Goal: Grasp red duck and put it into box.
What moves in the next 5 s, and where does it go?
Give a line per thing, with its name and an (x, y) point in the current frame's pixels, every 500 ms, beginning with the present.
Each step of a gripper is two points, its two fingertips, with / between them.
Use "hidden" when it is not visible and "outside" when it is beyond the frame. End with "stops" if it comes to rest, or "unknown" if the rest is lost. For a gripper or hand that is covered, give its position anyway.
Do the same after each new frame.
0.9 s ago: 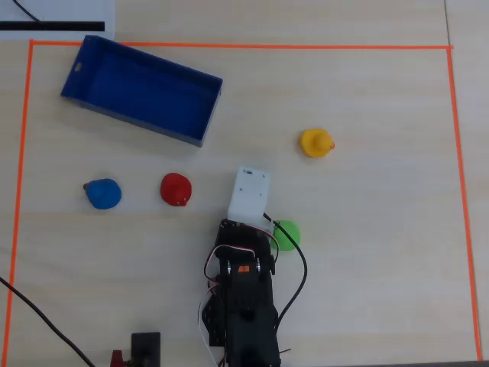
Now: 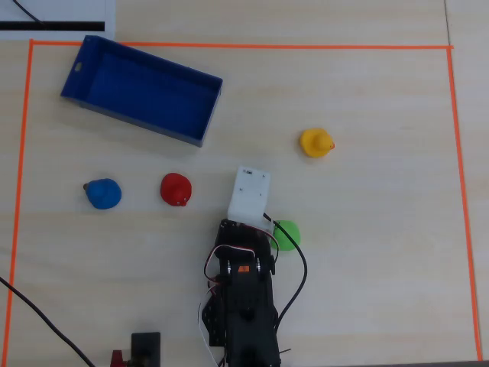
red duck: (176, 189) (176, 189) (176, 189) (176, 189) (176, 189) (176, 189) (176, 189) (176, 189) (176, 189) (178, 189) (178, 178)
gripper: (239, 225)/(233, 224) (239, 225)/(233, 224) (239, 225)/(233, 224) (239, 225)/(233, 224) (239, 226)/(238, 226) (220, 203)/(182, 194) (199, 200)/(162, 190) (204, 197)/(167, 187) (199, 196)/(163, 185) (194, 197)/(163, 188) (195, 180)/(189, 178)

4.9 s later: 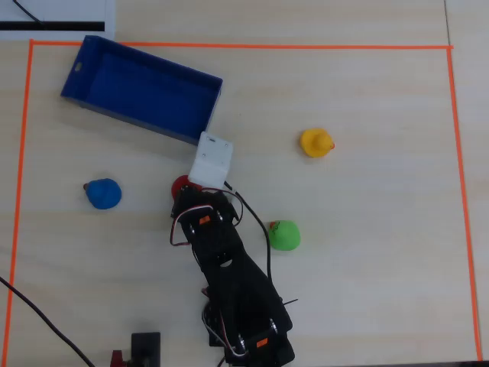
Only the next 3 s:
red duck: (186, 190) (147, 128) (139, 112) (140, 107) (140, 103) stops
gripper: (197, 194)/(191, 191) (153, 127)/(146, 124) (148, 100)/(142, 96) (184, 92)/(179, 90) (241, 184)/(241, 184) (238, 219)/(238, 219) (238, 225)/(232, 223)

